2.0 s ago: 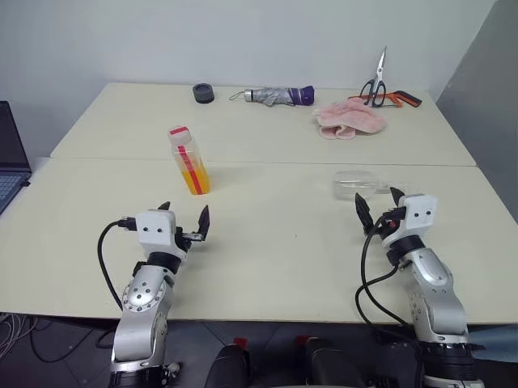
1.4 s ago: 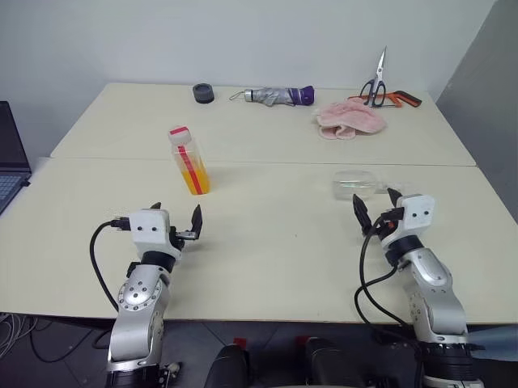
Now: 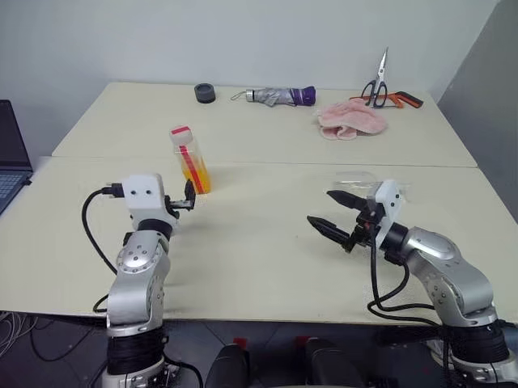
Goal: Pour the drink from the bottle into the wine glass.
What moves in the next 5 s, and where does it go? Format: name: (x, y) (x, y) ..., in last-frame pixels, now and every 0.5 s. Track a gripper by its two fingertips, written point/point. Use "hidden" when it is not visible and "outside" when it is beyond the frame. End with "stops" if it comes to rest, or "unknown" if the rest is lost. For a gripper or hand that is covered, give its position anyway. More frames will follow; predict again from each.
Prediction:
clear bottle of orange drink: (190, 162) (190, 162) (190, 162) (190, 162) (190, 162) (190, 162) (190, 162) (192, 163) (194, 164) (197, 166) (202, 168)
bottle cap with red stripe: (180, 134) (180, 134) (180, 134) (180, 134) (180, 134) (180, 134) (180, 134) (182, 135) (185, 136) (187, 137) (192, 140)
left gripper: (151, 179)/(189, 179) (163, 163)/(201, 163) (168, 156)/(206, 155) (168, 155)/(206, 155) (168, 150)/(206, 150) (167, 145)/(206, 145) (169, 143)/(205, 142) (175, 144)/(200, 143) (179, 144)/(201, 144) (182, 145)/(204, 145) (188, 146)/(211, 148)
right gripper: (307, 217)/(326, 192) (308, 212)/(328, 189) (303, 201)/(324, 178) (291, 200)/(308, 171) (289, 200)/(308, 170) (288, 199)/(307, 169) stops

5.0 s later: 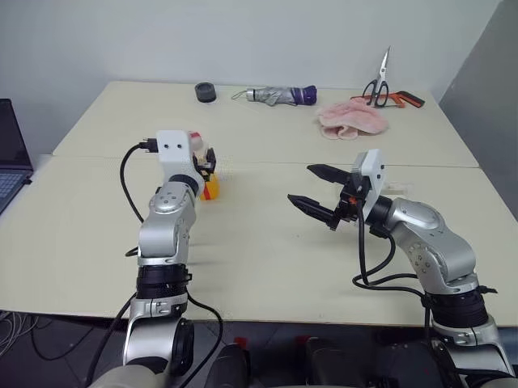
clear bottle of orange drink: (202, 168) (200, 168) (198, 168) (201, 169) (232, 180) (271, 195) (310, 210) (310, 210) (304, 216) (299, 208) (297, 207)
bottle cap with red stripe: (192, 140) (191, 140) (190, 140) (195, 142) (229, 153) (271, 169) (314, 186) (314, 186) (308, 191) (301, 180) (299, 181)
left gripper: (188, 146)/(211, 148) (186, 149)/(209, 150) (185, 152)/(207, 153) (189, 153)/(211, 154) (225, 163)/(243, 169) (271, 178)/(283, 192) (318, 194)/(322, 214) (319, 193)/(323, 212) (316, 198)/(319, 217) (310, 189)/(312, 209) (308, 189)/(310, 209)
right gripper: (287, 195)/(307, 167) (287, 195)/(307, 167) (287, 195)/(307, 167) (287, 195)/(307, 167) (288, 196)/(308, 167) (289, 197)/(311, 167) (290, 198)/(313, 167) (297, 188)/(311, 171) (294, 197)/(299, 176) (293, 192)/(316, 160) (281, 187)/(308, 162)

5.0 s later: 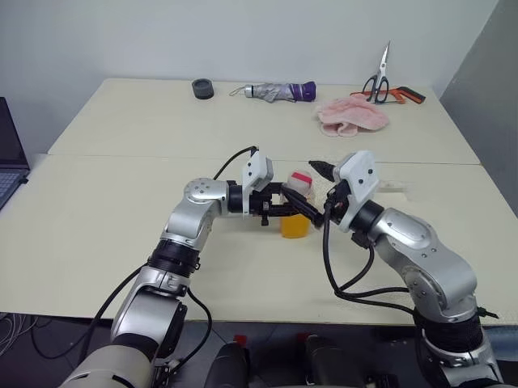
right gripper: (281, 187)/(308, 162) (283, 183)/(299, 168) (292, 192)/(299, 172) (285, 186)/(313, 159) (287, 182)/(315, 163) (287, 184)/(305, 167) (289, 192)/(306, 161) (284, 190)/(307, 158) (285, 186)/(309, 157) (289, 186)/(314, 158) (293, 185)/(318, 158)

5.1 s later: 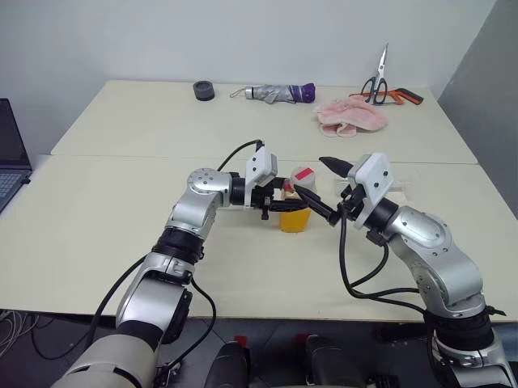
right gripper: (294, 185)/(319, 158) (297, 185)/(321, 159) (310, 183)/(336, 156) (290, 189)/(315, 159) (283, 180)/(308, 151) (286, 180)/(312, 150) (288, 182)/(313, 153) (288, 185)/(313, 156) (285, 190)/(308, 161) (284, 184)/(302, 161) (283, 178)/(296, 162)

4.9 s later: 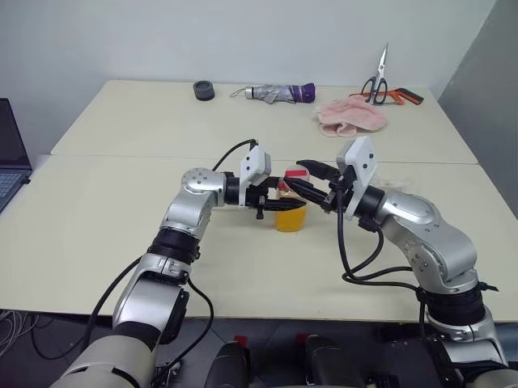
clear bottle of orange drink: (292, 201) (290, 200) (291, 199) (291, 198) (289, 195) (274, 184) (219, 161) (184, 156) (177, 155) stops
bottle cap with red stripe: (296, 176) (294, 176) (298, 166) (357, 187) (388, 225) (392, 233) hidden hidden hidden hidden hidden
left gripper: (305, 184)/(307, 204) (302, 183)/(304, 202) (303, 182)/(305, 201) (303, 182)/(305, 200) (300, 178)/(303, 196) (283, 165)/(288, 183) (216, 143)/(232, 154) (175, 139)/(195, 145) (163, 145)/(187, 151) (158, 155)/(187, 163) (152, 166)/(188, 175)
right gripper: (283, 179)/(296, 162) (281, 178)/(294, 161) (285, 166)/(298, 150) (344, 188)/(359, 175) (376, 223)/(392, 216) (377, 232)/(402, 218) (291, 214)/(311, 186) (252, 206)/(269, 173) (254, 206)/(271, 173) (269, 207)/(288, 173) (284, 208)/(304, 174)

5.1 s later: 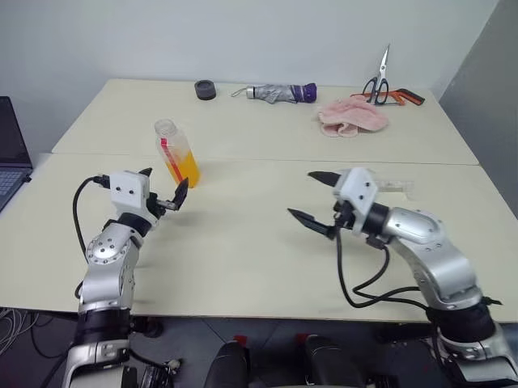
clear bottle of orange drink: (177, 155) (174, 156) (172, 157) (168, 157) (161, 158) (163, 158) (166, 157) stops
clear wine glass: (367, 185) (365, 184) (363, 179) (345, 171) (317, 163) (274, 150) (272, 155) (271, 159) stops
left gripper: (151, 168)/(188, 178) (228, 187)/(251, 211) (263, 189)/(279, 220) (254, 188)/(271, 218) (233, 189)/(253, 216) (210, 192)/(231, 215) (201, 177)/(224, 201) (192, 163)/(217, 188) (197, 156)/(221, 183) stops
right gripper: (287, 209)/(308, 174) (360, 199)/(374, 165) (384, 186)/(389, 160) (364, 180)/(368, 164) (331, 175)/(336, 164) (280, 170)/(287, 165) (272, 177)/(282, 172) (264, 183)/(276, 179) (255, 196)/(279, 179) stops

